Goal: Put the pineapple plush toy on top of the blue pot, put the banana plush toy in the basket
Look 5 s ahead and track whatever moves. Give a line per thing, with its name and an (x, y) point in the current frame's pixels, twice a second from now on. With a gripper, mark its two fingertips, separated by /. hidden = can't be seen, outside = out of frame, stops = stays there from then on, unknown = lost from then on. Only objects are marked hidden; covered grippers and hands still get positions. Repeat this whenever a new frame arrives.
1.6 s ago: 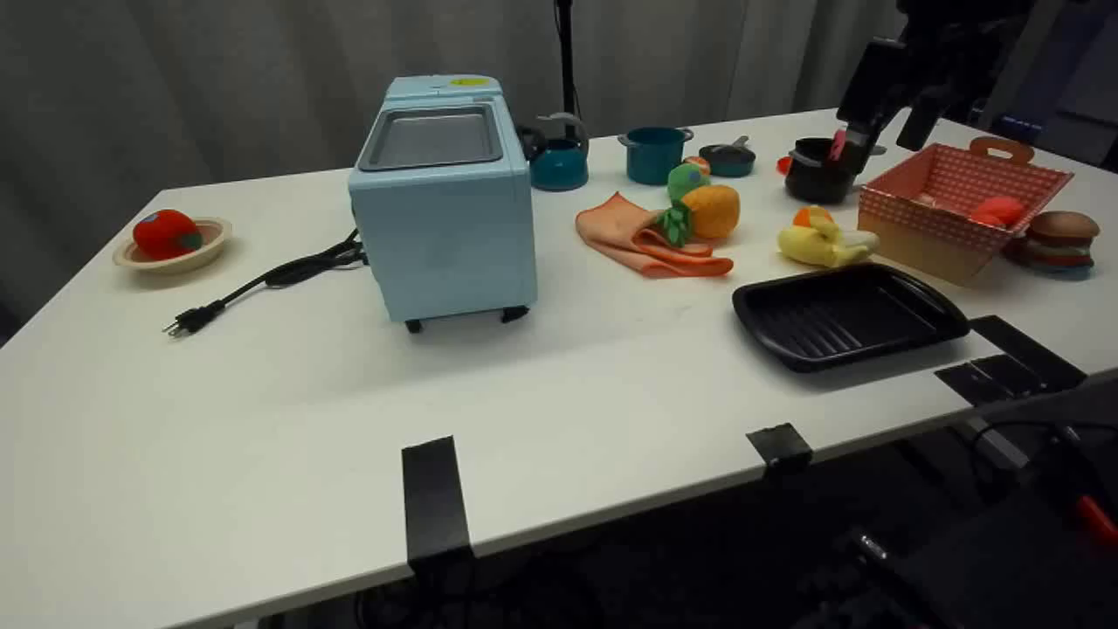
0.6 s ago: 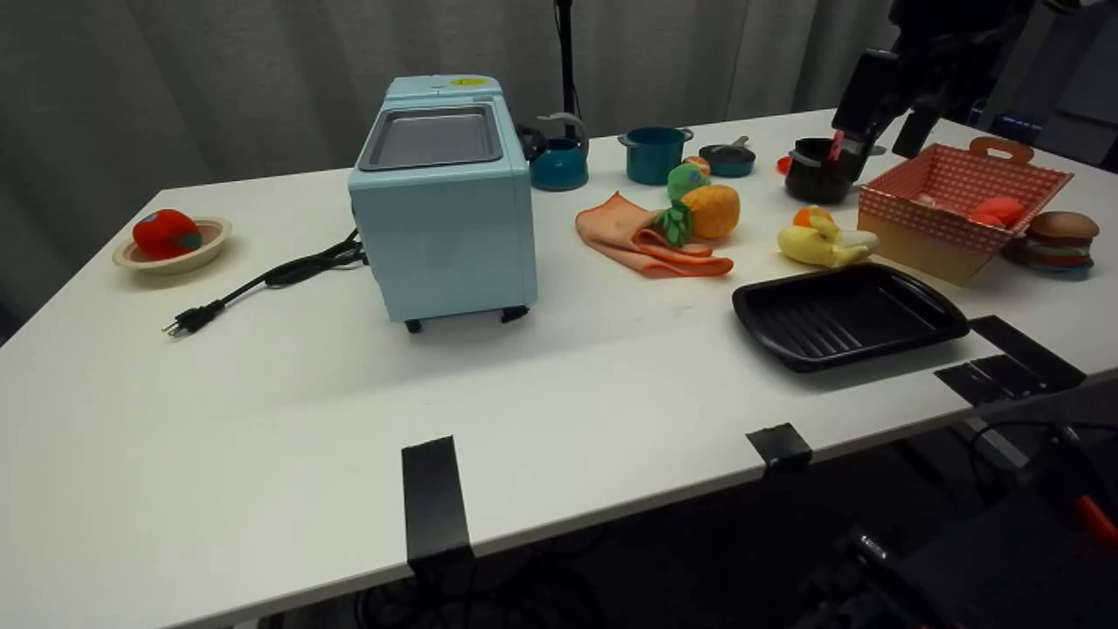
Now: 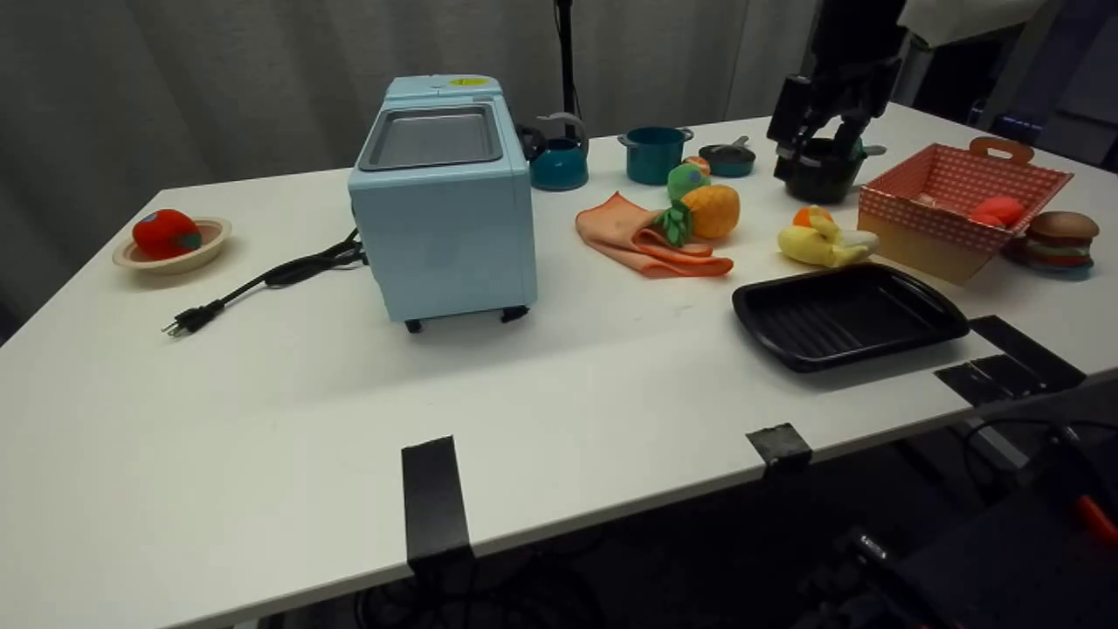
pineapple plush toy: (701, 213) (701, 213) (700, 213) (699, 213) (702, 203) (707, 167) (683, 141) (671, 128) (663, 118) stops
robot gripper: (783, 155)/(838, 155) (738, 179)/(789, 170) (698, 201)/(744, 183) (689, 217)/(729, 193) (697, 201)/(721, 180) (702, 162)/(720, 146) (678, 137)/(695, 123) (665, 126)/(683, 112) (656, 120)/(677, 104) (651, 111)/(684, 101) (646, 102)/(693, 99)

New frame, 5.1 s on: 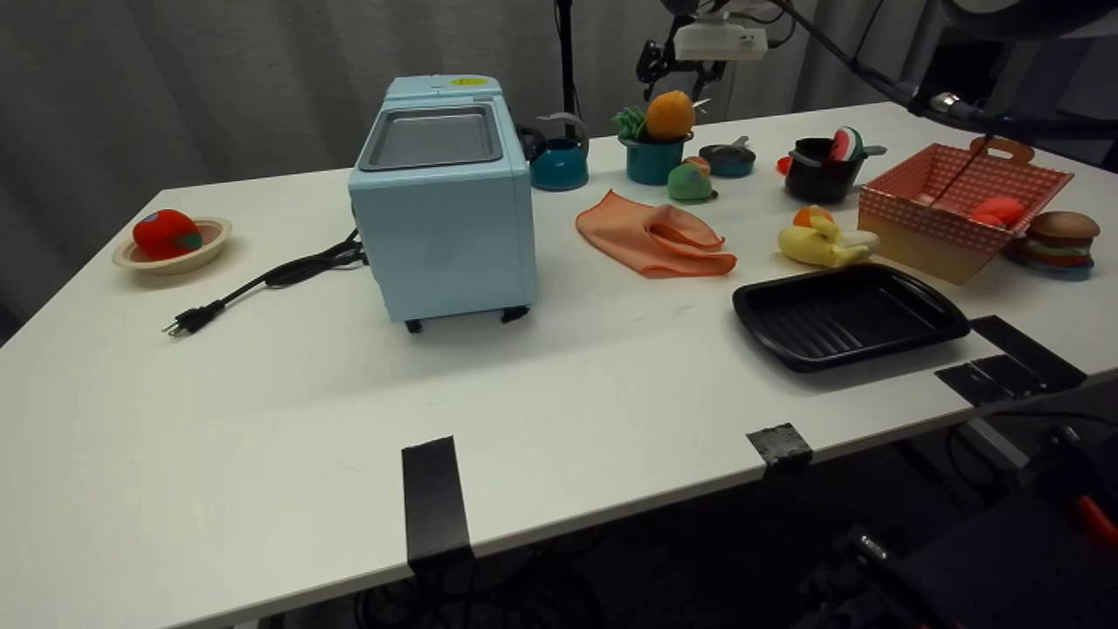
robot gripper: (645, 100)/(695, 98) (648, 60)/(701, 60) (651, 19)/(706, 22) outside outside outside outside (798, 117)/(860, 107) (797, 171)/(856, 163) (790, 217)/(847, 208) (772, 239)/(825, 224)

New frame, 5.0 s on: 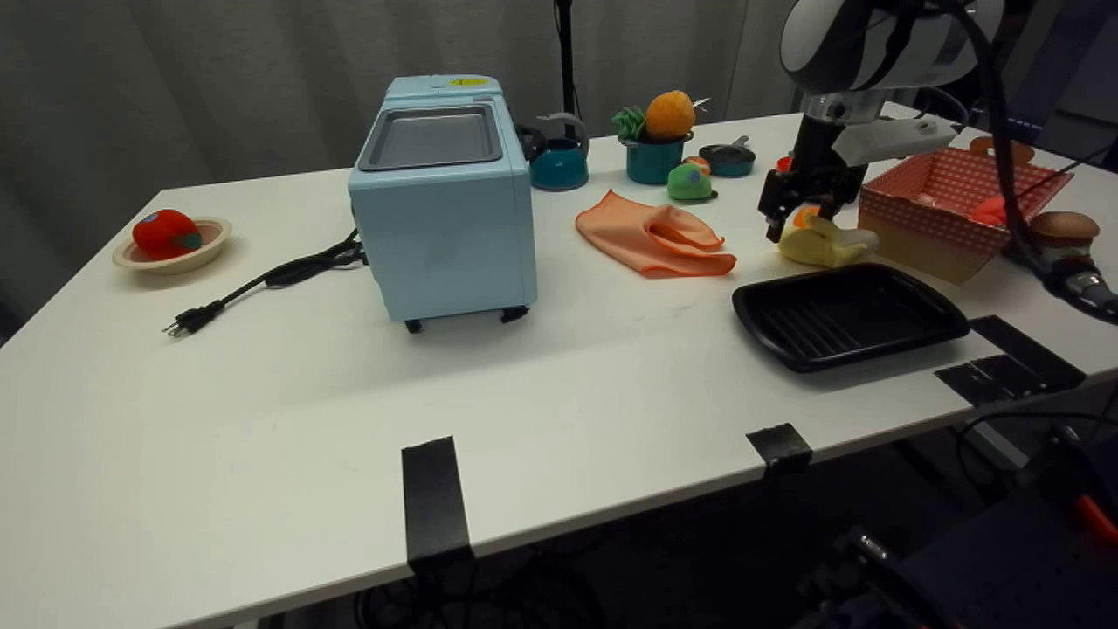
yellow banana plush toy: (825, 243) (824, 233) (823, 222) (819, 176) (822, 107) (861, 60) (939, 69) (990, 92) (987, 143) (983, 186) (972, 197)
robot gripper: (772, 239)/(825, 224) (780, 227)/(823, 214) (788, 215)/(822, 205) (787, 166)/(816, 157) (791, 96)/(819, 86) (830, 44)/(859, 35) (903, 53)/(935, 42) (952, 75)/(985, 63) (951, 121)/(984, 110) (942, 149)/(979, 140) (902, 106)/(954, 96)

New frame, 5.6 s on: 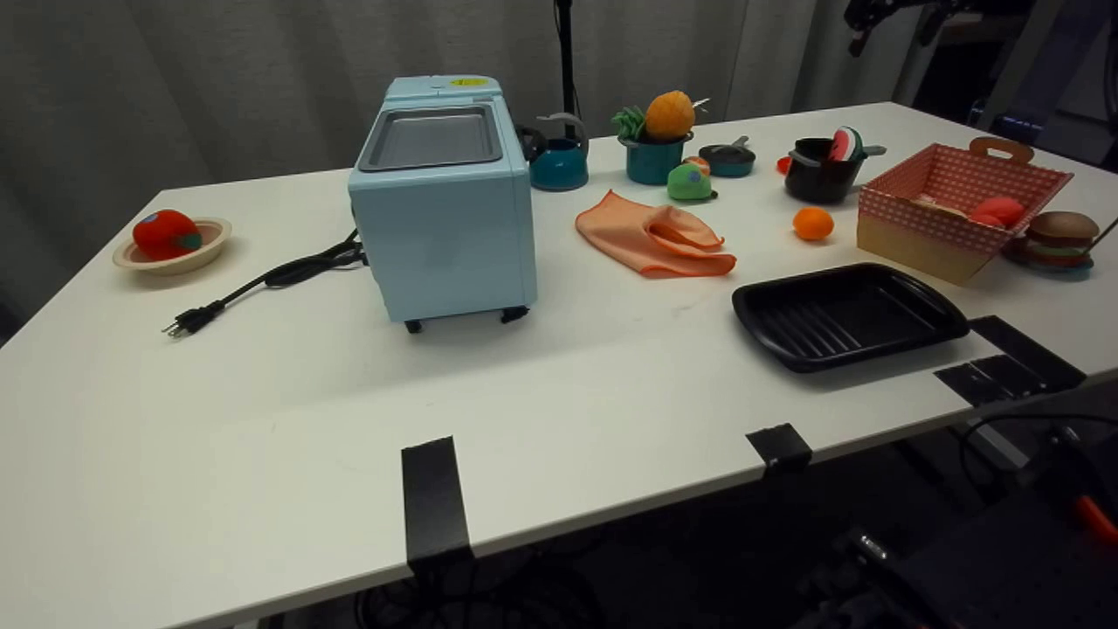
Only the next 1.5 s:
robot gripper: (854, 54)/(924, 44) (808, 27)/(873, 19) (797, 21)/(861, 11) (797, 24)/(860, 14)

